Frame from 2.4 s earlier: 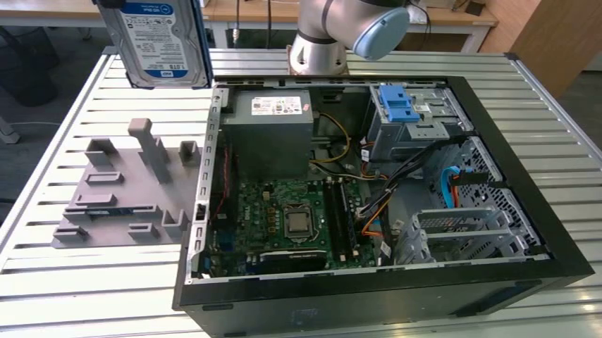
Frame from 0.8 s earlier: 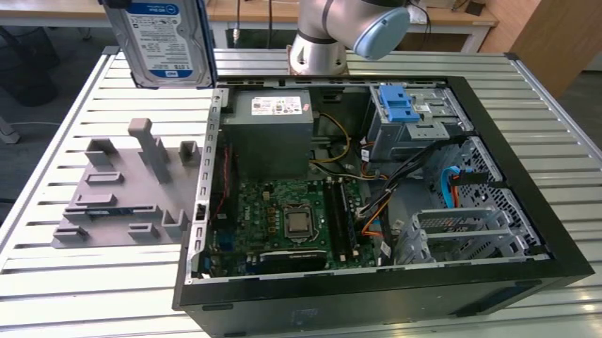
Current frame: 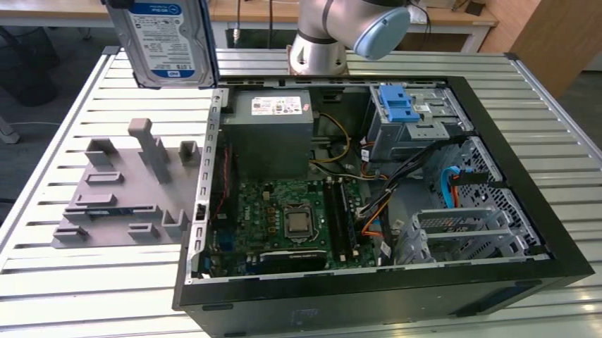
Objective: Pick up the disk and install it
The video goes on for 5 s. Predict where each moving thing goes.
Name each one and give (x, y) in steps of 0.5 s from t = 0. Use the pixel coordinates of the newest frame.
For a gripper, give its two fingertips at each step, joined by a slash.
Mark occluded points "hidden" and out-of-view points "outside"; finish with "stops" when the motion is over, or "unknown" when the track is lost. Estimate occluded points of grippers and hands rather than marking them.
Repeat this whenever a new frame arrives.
hard disk in blue caddy: (165, 31) (165, 31) (167, 31) (167, 31) (169, 31) (172, 31) (175, 31) (178, 31) (181, 31) (183, 31) (187, 31)
gripper: outside/(127, 10) outside/(129, 10) outside/(130, 10) outside/(130, 10) outside/(131, 10) outside/(136, 10) outside/(140, 10) outside/(144, 10) outside/(147, 10) outside/(149, 10) outside/(154, 10)

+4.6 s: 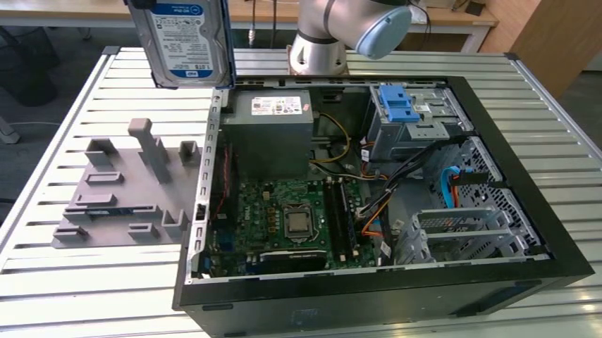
hard disk in blue caddy: (183, 31) (188, 31) (190, 31) (192, 32) (191, 34) (193, 37) (195, 38) (198, 38) stops
gripper: outside/(150, 10) outside/(155, 10) outside/(160, 10) outside/(161, 10) (164, 2)/(159, 13) (164, 6)/(159, 17) (170, 7)/(165, 19) stops

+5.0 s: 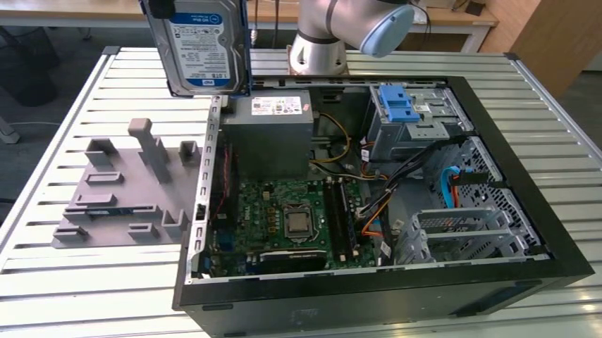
hard disk in blue caddy: (200, 38) (203, 38) (204, 38) (205, 38) (206, 38) (207, 38) (208, 38) (211, 38) (215, 38) (219, 38) (223, 38)
gripper: (173, 8)/(169, 19) (176, 8)/(172, 20) (178, 8)/(174, 20) (179, 8)/(174, 20) (180, 8)/(175, 20) (180, 8)/(176, 20) (182, 8)/(178, 20) (186, 8)/(182, 20) (189, 9)/(185, 20) (193, 9)/(189, 20) (197, 9)/(194, 20)

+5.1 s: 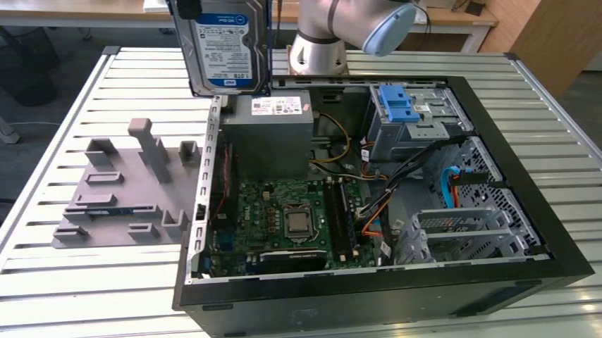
hard disk in blue caddy: (224, 38) (229, 38) (232, 39) (234, 39) (237, 40) (237, 41) (237, 41) (239, 41) (245, 41) stops
gripper: (198, 9)/(195, 20) (203, 9)/(200, 20) (207, 9)/(205, 20) (211, 9)/(208, 20) (212, 9)/(210, 21) (212, 11)/(210, 22) (212, 11)/(210, 23) (214, 11)/(211, 23) (220, 11)/(218, 23) stops

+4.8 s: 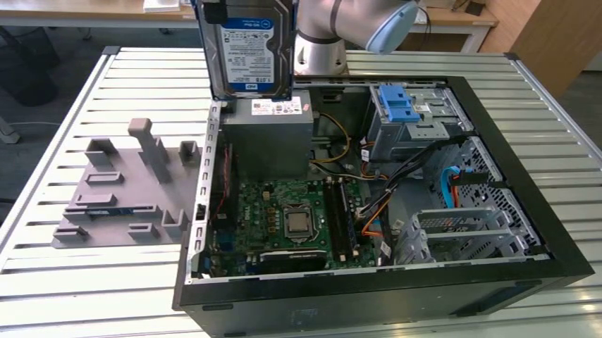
hard disk in blue caddy: (247, 43) (249, 44) (250, 45) (252, 46) (253, 47) (253, 49) (255, 51) (261, 52) (264, 54) (266, 56) (273, 57)
gripper: (223, 13)/(220, 24) (223, 15)/(221, 27) (223, 17)/(221, 29) (224, 17)/(222, 29) (227, 17)/(225, 29) (227, 19)/(225, 31) (228, 22)/(226, 34) (235, 22)/(234, 35) (237, 25)/(236, 38) (239, 27)/(237, 40) (247, 27)/(246, 40)

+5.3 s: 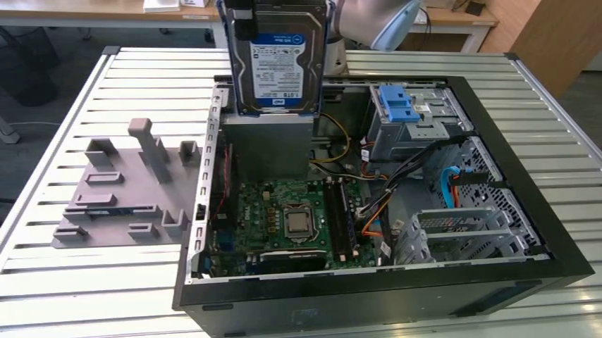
hard disk in blue caddy: (277, 57) (280, 61) (283, 64) (285, 66) (292, 66) (299, 66) (302, 69) (305, 72) (308, 74) (312, 74) (315, 74)
gripper: (252, 28)/(251, 40) (255, 31)/(254, 44) (255, 35)/(254, 49) (259, 36)/(258, 50) (267, 36)/(267, 50) (273, 37)/(273, 50) (274, 38)/(274, 52) (275, 43)/(275, 57) (282, 44)/(282, 58) (289, 44)/(290, 58) (291, 44)/(292, 58)

